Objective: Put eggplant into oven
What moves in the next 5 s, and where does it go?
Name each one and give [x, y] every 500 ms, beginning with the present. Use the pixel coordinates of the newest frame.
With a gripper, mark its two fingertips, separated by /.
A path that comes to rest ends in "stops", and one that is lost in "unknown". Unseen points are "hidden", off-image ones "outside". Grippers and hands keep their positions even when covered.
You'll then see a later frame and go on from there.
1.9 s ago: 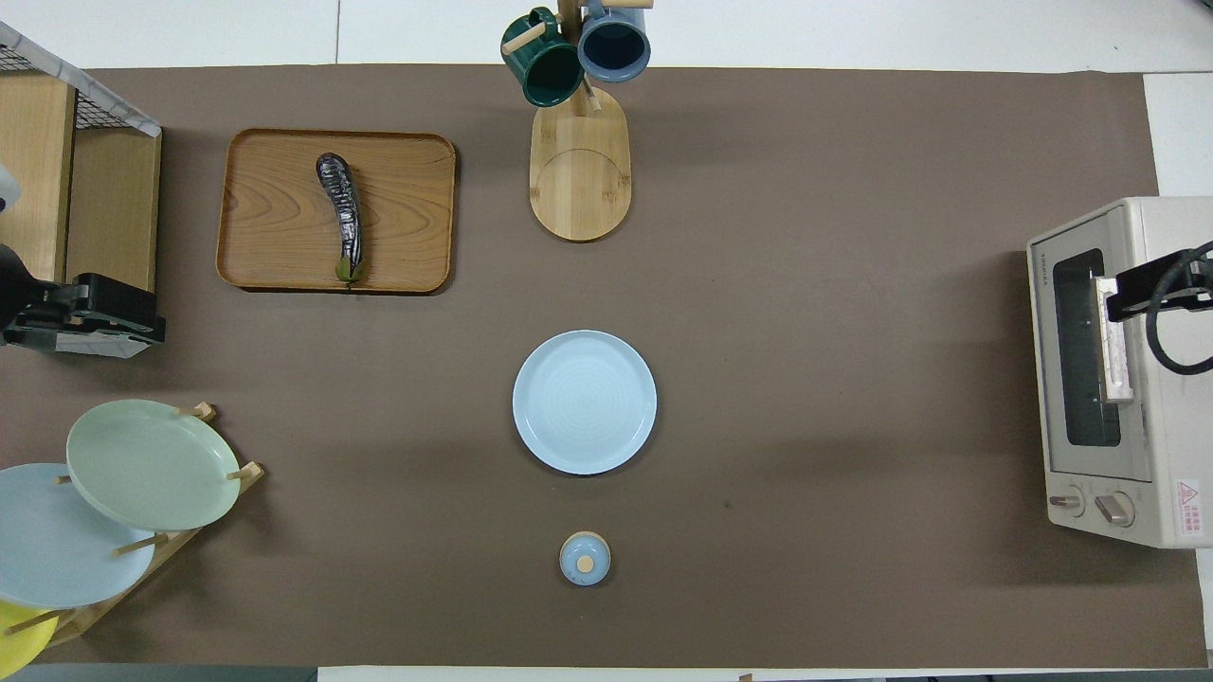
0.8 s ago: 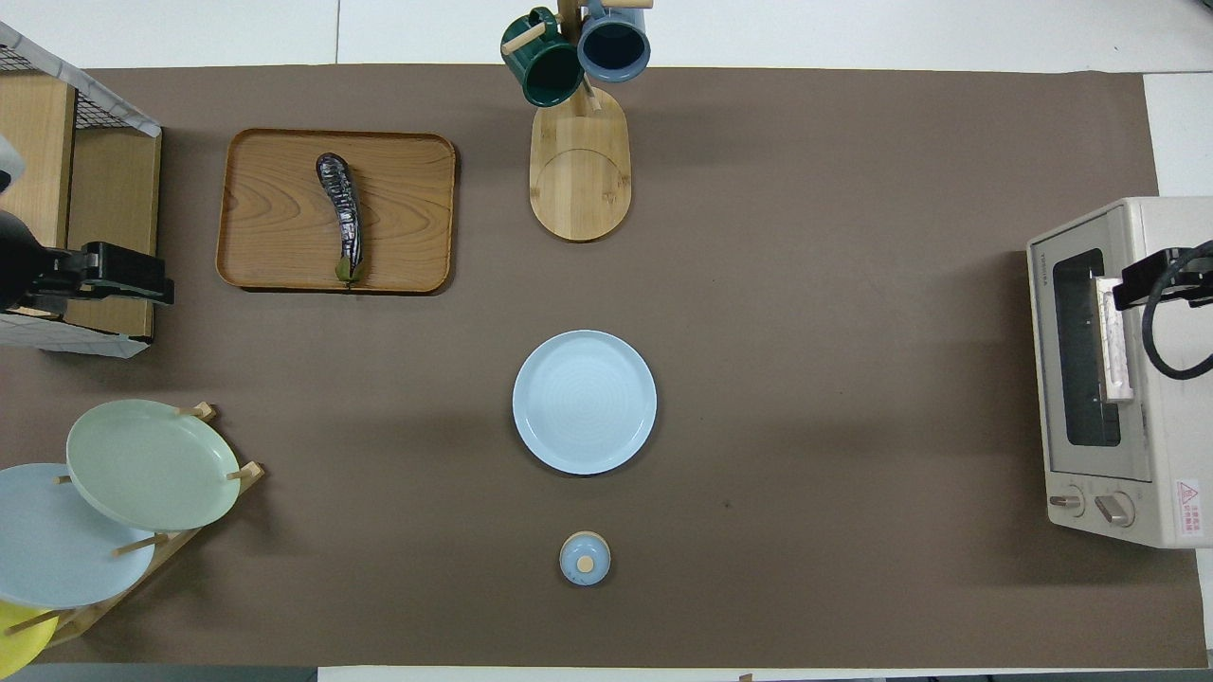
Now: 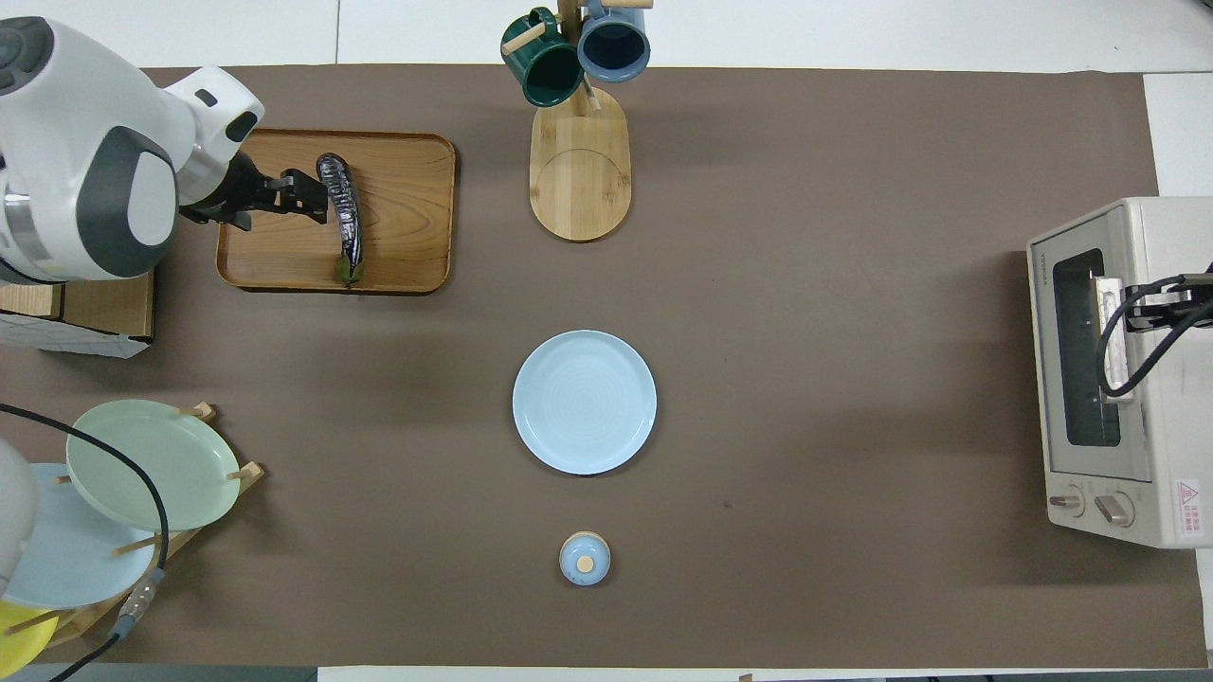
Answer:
dark purple eggplant: [343, 214] [343, 214] [343, 214] [343, 214] [341, 214] [342, 207] [406, 232] [510, 309] [561, 366] [571, 378] [576, 379]
toaster oven door with glass window: [1088, 345] [1088, 345] [1087, 345] [1067, 346] [1026, 350] [995, 353] [985, 355] stops
robot's left gripper: [314, 212]/[245, 220] [354, 201]/[291, 210] [367, 207]/[304, 215] [369, 213]/[309, 222] [365, 218]/[330, 223] [355, 207]/[337, 211] [406, 216]/[385, 224] [555, 316]/[534, 320] [580, 365]/[561, 369] [593, 367]/[555, 374] [496, 313]/[423, 326]
robot's right gripper: [1136, 321]/[1135, 321] [1127, 326]/[1126, 326] [1105, 333]/[1105, 333] [1076, 334]/[1075, 334] [971, 340]/[970, 340] [921, 343]/[921, 343] [902, 341]/[901, 341] [847, 331]/[846, 331] [841, 318]/[811, 317] [824, 318]/[780, 319] [777, 313]/[730, 315]

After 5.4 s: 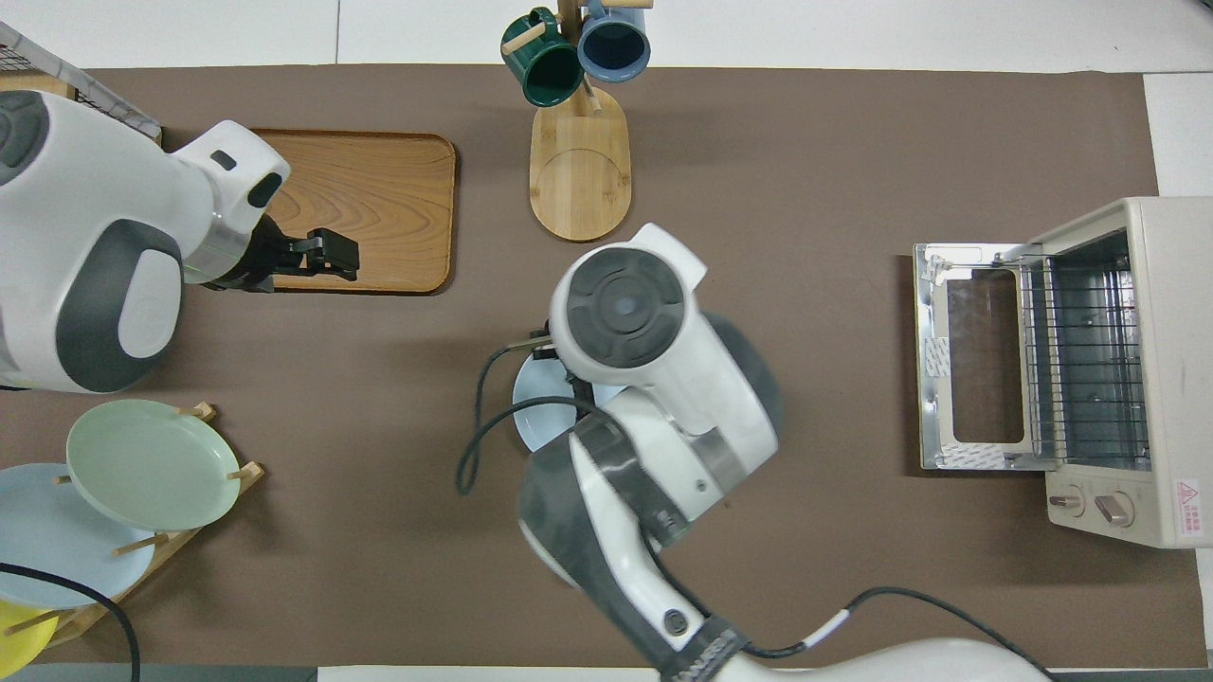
dark purple eggplant: [576, 379] [576, 379] [576, 379] [579, 379] [625, 379] [818, 300] hidden hidden hidden hidden hidden
light blue plate: [584, 402] [584, 402] [584, 402] [586, 402] [621, 397] [805, 317] hidden hidden [1083, 348] [1087, 350] [1074, 352]
robot's left gripper: [349, 267]/[273, 280] [225, 272]/[140, 282] [181, 326]/[86, 334] [159, 325]/[58, 331] [155, 320]/[53, 325] stops
robot's right gripper: [626, 341]/[577, 346] [536, 392]/[501, 400] [542, 395]/[507, 403] [537, 411]/[509, 418] [554, 418]/[552, 419] [706, 330]/[703, 331] [937, 313]/[935, 314] [983, 345]/[981, 346] [1021, 367]/[1019, 367] [1021, 363]/[1016, 364] [1017, 345]/[1004, 347]

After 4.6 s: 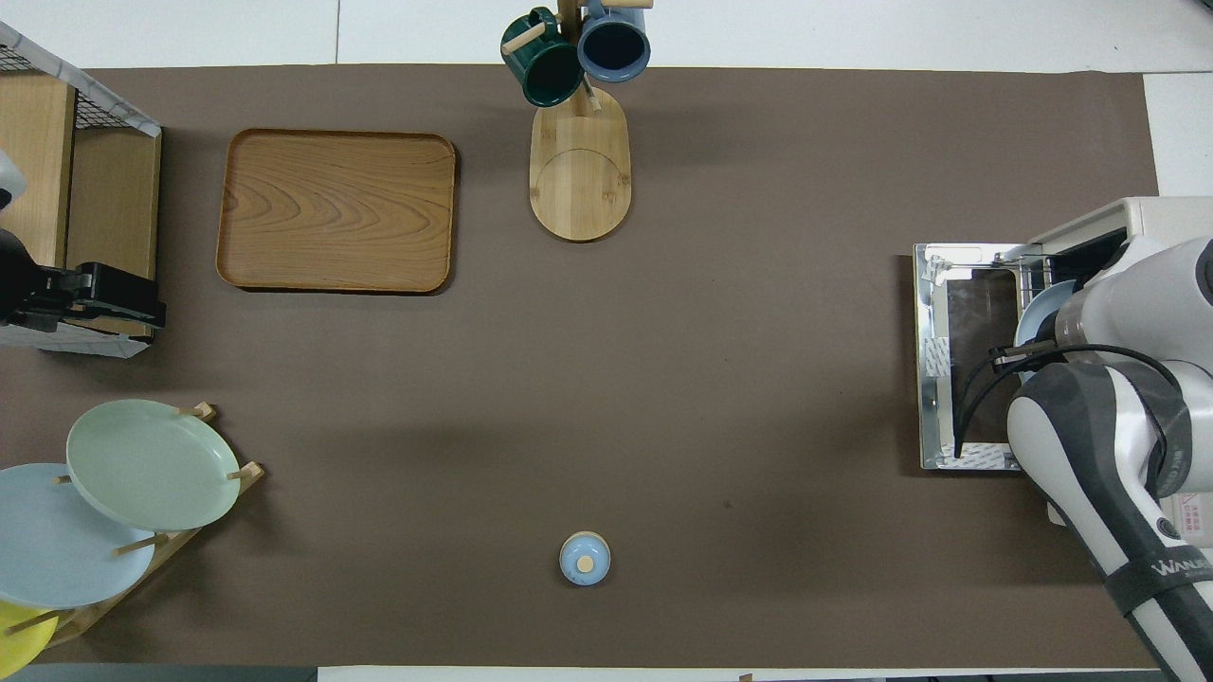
light blue plate: [1086, 349] [1075, 353] [1088, 357] [1097, 360] [1097, 360] [1097, 360] [1111, 362] hidden [1143, 360] stops
toaster oven door with glass window: [984, 356] [984, 356] [984, 356] [984, 356] [984, 356] [984, 356] [1013, 350] [1067, 346] [1086, 345] stops
robot's right gripper: [1022, 363]/[1013, 364] [990, 333]/[984, 335] [874, 332]/[874, 332] [877, 343]/[877, 343] [905, 352]/[905, 352] [907, 353]/[907, 353] [961, 322]/[961, 322] [1065, 313]/[1064, 313] [1113, 305]/[1110, 306] [1146, 307]/[1113, 315] [1189, 297]/[1090, 316]

